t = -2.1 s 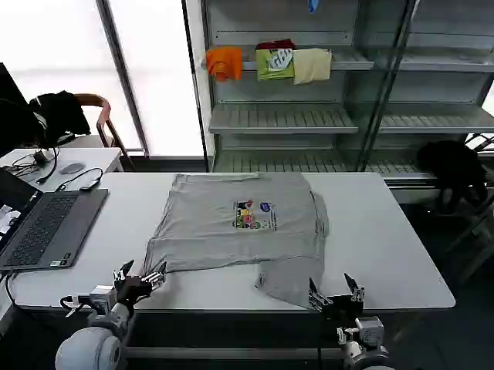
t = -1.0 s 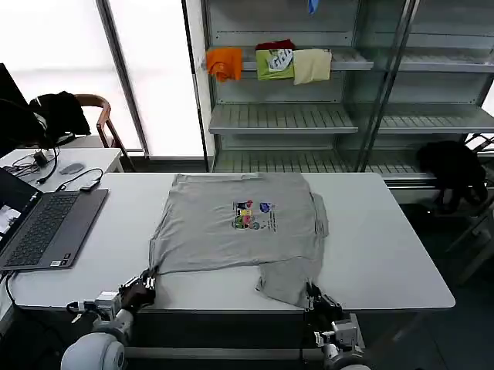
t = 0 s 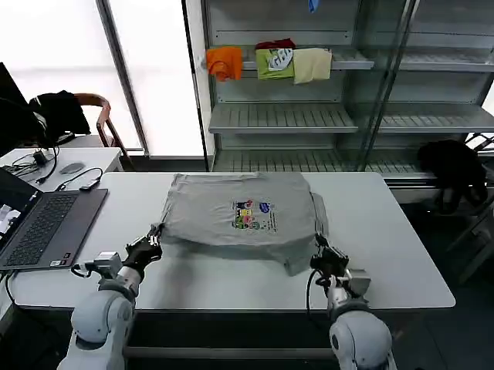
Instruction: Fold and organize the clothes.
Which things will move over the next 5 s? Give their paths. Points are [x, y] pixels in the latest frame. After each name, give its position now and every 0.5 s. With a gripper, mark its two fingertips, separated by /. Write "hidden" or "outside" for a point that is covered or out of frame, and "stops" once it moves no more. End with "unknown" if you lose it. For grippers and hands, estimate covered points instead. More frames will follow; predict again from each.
grey polo shirt: [244, 215] [242, 208] [242, 207] [242, 206] [243, 205] [243, 205] [242, 205] [242, 205] [241, 205] [238, 209] [238, 210]
robot's left gripper: [162, 223]/[162, 223] [160, 213]/[161, 213] [164, 215]/[164, 215] [165, 213]/[165, 213] [150, 209]/[174, 208] [149, 214]/[173, 213] [148, 223]/[173, 224] [162, 230]/[162, 230] [163, 232]/[163, 232] [161, 239]/[161, 239] [162, 240]/[162, 240]
robot's right gripper: [312, 220]/[312, 220] [303, 200]/[303, 200] [300, 196]/[300, 196] [301, 192]/[301, 192] [294, 186]/[317, 185] [312, 199]/[335, 199] [319, 222]/[333, 221] [321, 231]/[321, 231] [322, 232]/[322, 232] [307, 237]/[332, 235] [312, 226]/[312, 226]

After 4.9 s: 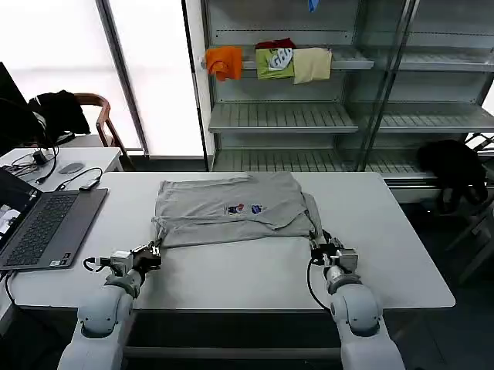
grey polo shirt: [238, 210] [238, 210] [242, 220] [243, 235] [242, 245] [239, 248] stops
robot's left gripper: [161, 239]/[161, 239] [163, 241]/[163, 241] [160, 244]/[160, 244] [150, 263]/[150, 263] [146, 279]/[147, 279] [123, 266]/[153, 266] [133, 224]/[162, 226] [149, 205]/[173, 207] [151, 204]/[173, 206] [151, 205]/[172, 208] [161, 209]/[165, 209]
robot's right gripper: [310, 225]/[316, 225] [310, 228]/[310, 228] [318, 241]/[318, 241] [325, 267]/[325, 267] [313, 284]/[339, 280] [322, 258]/[353, 257] [298, 213]/[325, 211] [285, 191]/[308, 190] [286, 187]/[308, 185] [287, 186]/[308, 183] [293, 193]/[293, 193]

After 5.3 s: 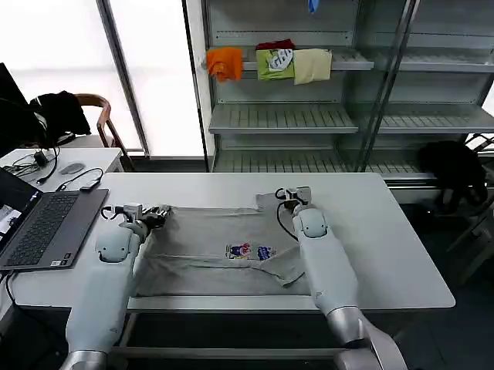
grey polo shirt: [239, 250] [237, 251] [234, 249] [234, 255] [234, 261] [234, 264] [234, 264] [234, 264] [235, 264] [235, 264] [220, 262]
robot's left gripper: [164, 211]/[165, 211] [164, 209]/[165, 209] [159, 202]/[159, 202] [159, 217]/[159, 217] [154, 231]/[154, 231] [150, 239]/[150, 239] [144, 242]/[159, 244] [135, 242]/[160, 246] [128, 249]/[154, 250] [137, 255]/[155, 253] [149, 260]/[149, 260]
robot's right gripper: [291, 196]/[291, 196] [287, 193]/[287, 193] [276, 185]/[276, 185] [300, 208]/[300, 208] [306, 227]/[306, 227] [310, 236]/[310, 236] [301, 248]/[328, 243] [312, 258]/[339, 252] [320, 233]/[349, 231] [328, 214]/[357, 215] [332, 210]/[360, 213]

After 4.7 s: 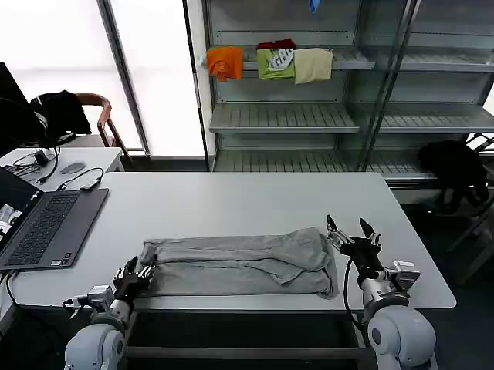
grey polo shirt: [235, 264] [210, 261] [185, 257] [145, 254] [159, 254] [186, 257] [189, 258] stops
robot's left gripper: [145, 257]/[150, 257] [152, 260]/[152, 260] [129, 240]/[129, 240] [66, 217]/[66, 217] [100, 209]/[101, 210] [178, 225]/[179, 225] [211, 234]/[212, 234] [217, 233]/[241, 243] [227, 247]/[250, 258] [220, 228]/[245, 237] [158, 221]/[184, 224]
robot's right gripper: [329, 212]/[358, 215] [333, 210]/[362, 213] [338, 213]/[367, 217] [339, 218]/[367, 222] [338, 223]/[366, 227] [342, 227]/[369, 231] [341, 230]/[368, 233] [338, 232]/[366, 236] [339, 233]/[367, 237] [338, 234]/[365, 237] [335, 234]/[362, 237]

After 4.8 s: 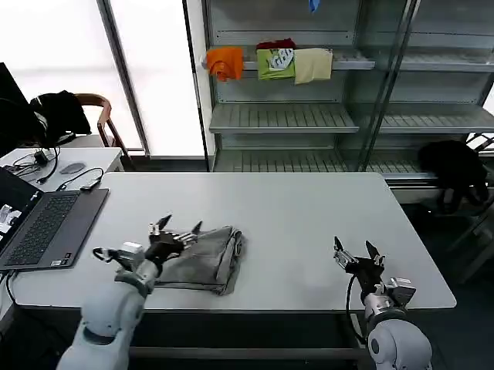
grey polo shirt: [191, 259] [191, 259] [191, 259] [191, 259] [191, 259] [173, 253] [121, 233] [78, 217] [129, 239] [157, 239] [186, 240]
robot's left gripper: [178, 216]/[204, 222] [149, 231]/[174, 232] [141, 245]/[165, 245] [159, 250]/[159, 250] [159, 251]/[160, 251] [154, 241]/[155, 241] [88, 212]/[89, 212] [62, 178]/[64, 179] [158, 221]/[162, 224] [214, 212]/[222, 218] [232, 196]/[255, 206]
robot's right gripper: [336, 234]/[363, 237] [336, 235]/[363, 238] [333, 235]/[360, 238] [334, 236]/[361, 239] [335, 235]/[362, 238] [339, 235]/[366, 239] [338, 233]/[365, 237] [339, 238]/[365, 242] [347, 245]/[374, 250] [345, 241]/[372, 245] [335, 235]/[362, 238]

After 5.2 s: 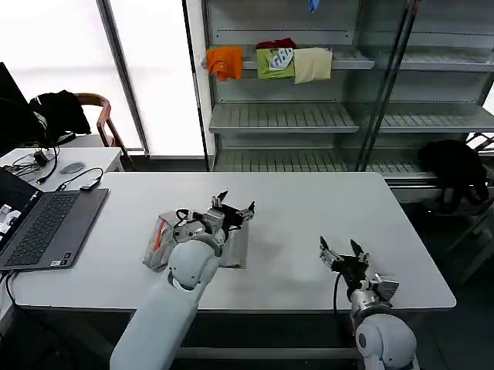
grey polo shirt: [197, 240] [197, 240] [196, 240] [203, 237] [223, 232] [254, 231] [271, 230] stops
robot's left gripper: [232, 194]/[255, 203] [177, 187]/[203, 192] [131, 201]/[157, 202] [116, 212]/[143, 212] [118, 221]/[145, 220] [127, 220]/[152, 220] [126, 225]/[152, 225] [124, 229]/[149, 228] [124, 229]/[150, 229] [126, 227]/[152, 227] [132, 220]/[157, 219]
robot's right gripper: [324, 233]/[350, 236] [258, 225]/[280, 227] [238, 232]/[238, 232] [232, 233]/[232, 233] [247, 214]/[247, 214] [291, 216]/[291, 216] [304, 212]/[304, 212] [294, 209]/[315, 210] [300, 211]/[322, 212] [326, 214]/[351, 212] [359, 223]/[386, 218]

